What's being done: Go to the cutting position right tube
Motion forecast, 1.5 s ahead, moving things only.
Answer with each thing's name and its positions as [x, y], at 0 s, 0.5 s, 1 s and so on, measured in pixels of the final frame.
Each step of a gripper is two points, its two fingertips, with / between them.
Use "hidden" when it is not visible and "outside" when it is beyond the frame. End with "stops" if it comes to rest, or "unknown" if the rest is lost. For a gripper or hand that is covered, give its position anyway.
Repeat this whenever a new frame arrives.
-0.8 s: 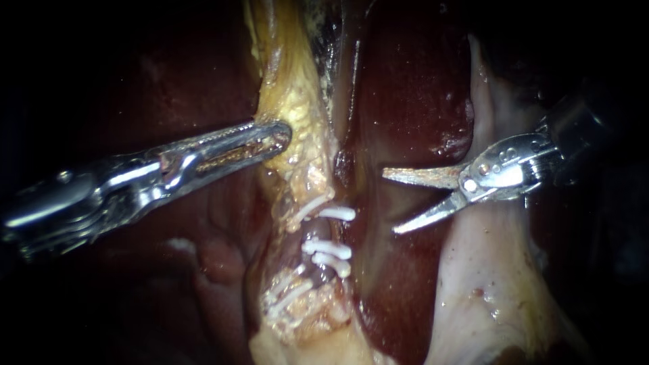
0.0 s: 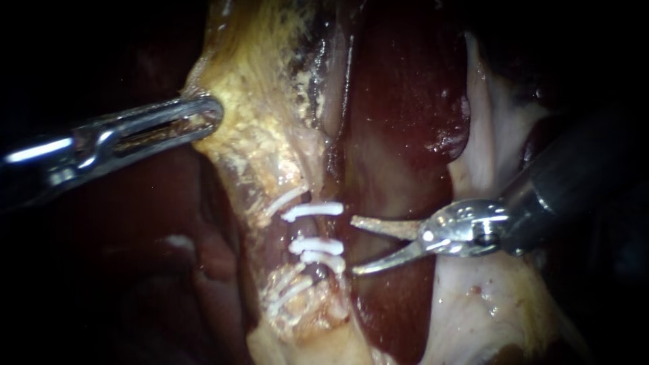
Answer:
left gripper: [222, 108]/[216, 102] [201, 114]/[196, 107] stops
right gripper: [352, 220]/[353, 271] [324, 222]/[327, 267] [315, 224]/[305, 263] [284, 231]/[282, 270]

